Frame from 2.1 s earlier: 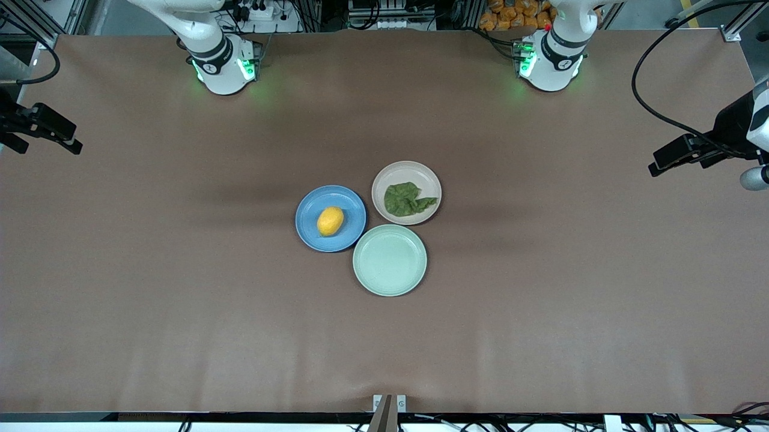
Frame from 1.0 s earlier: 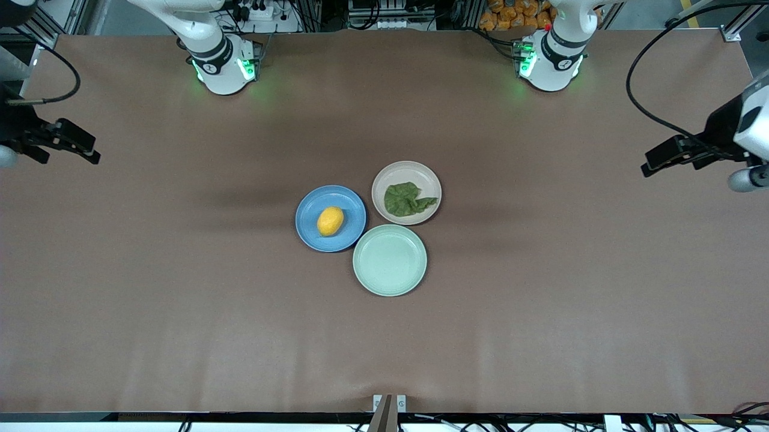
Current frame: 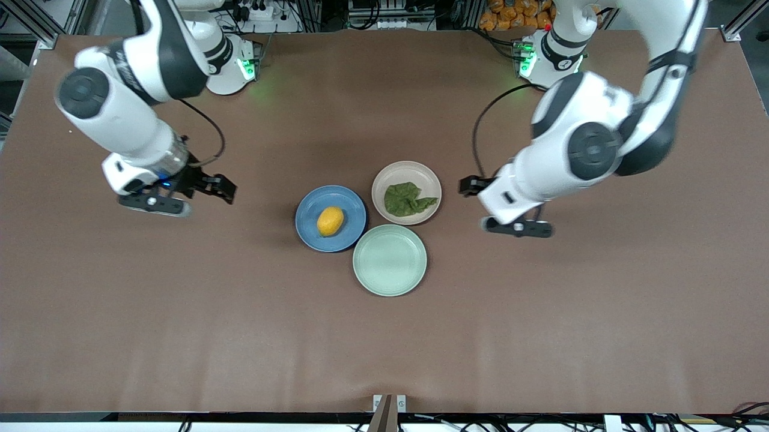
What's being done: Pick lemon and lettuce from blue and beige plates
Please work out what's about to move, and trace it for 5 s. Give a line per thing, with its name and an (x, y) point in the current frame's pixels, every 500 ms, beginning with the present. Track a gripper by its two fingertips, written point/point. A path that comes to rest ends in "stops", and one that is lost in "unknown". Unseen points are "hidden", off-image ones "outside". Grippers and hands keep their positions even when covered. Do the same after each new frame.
yellow lemon: (330, 221) (330, 221) (330, 221) (330, 221) (328, 221) (296, 218) (223, 226) (185, 238) (186, 246) stops
green lettuce leaf: (407, 199) (407, 199) (407, 199) (407, 199) (406, 199) (407, 199) (415, 203) (455, 215) (512, 232) (533, 237) (521, 246)
robot's left gripper: (465, 194)/(504, 199) (416, 204)/(452, 205) (404, 213)/(437, 211) (394, 208)/(425, 205) (394, 203)/(423, 200) (397, 202)/(415, 200) (409, 206)/(411, 206) (441, 211)/(443, 211) (508, 237)/(509, 237) (533, 240)/(535, 240) (521, 239)/(537, 237)
robot's right gripper: (194, 195)/(231, 200) (257, 204)/(291, 211) (301, 211)/(329, 223) (316, 218)/(339, 232) (321, 220)/(338, 229) (291, 217)/(310, 227) (206, 227)/(229, 233) (160, 241)/(182, 244) (176, 248)/(196, 251) (165, 243)/(196, 247) (123, 208)/(160, 214)

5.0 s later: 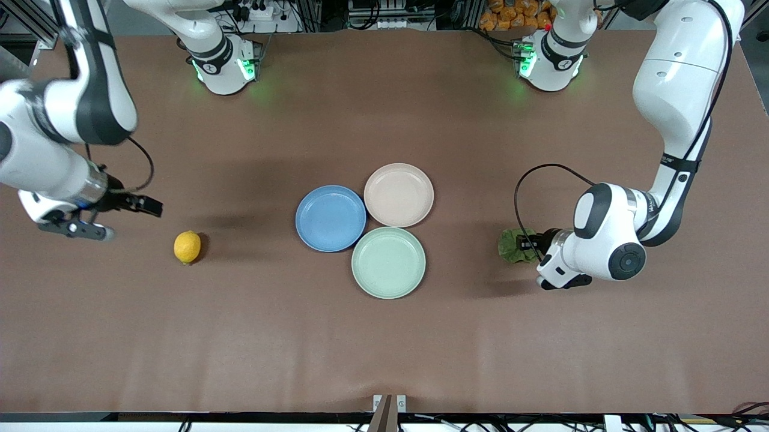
robot's left gripper: (520, 239)/(537, 237) (521, 247)/(552, 244) (553, 243)/(590, 239) (579, 214)/(622, 209) (645, 186)/(693, 176) (703, 179)/(751, 170) (690, 172)/(740, 164) (677, 174)/(726, 164) (679, 173)/(728, 164) (683, 169)/(733, 159) (683, 169)/(733, 159)
robot's right gripper: (122, 207)/(159, 214) (90, 186)/(130, 194) (59, 171)/(104, 177) (43, 169)/(90, 175) (37, 161)/(84, 166) (38, 160)/(85, 165) (41, 156)/(88, 161) (41, 154)/(87, 159) (33, 153)/(80, 159) stops

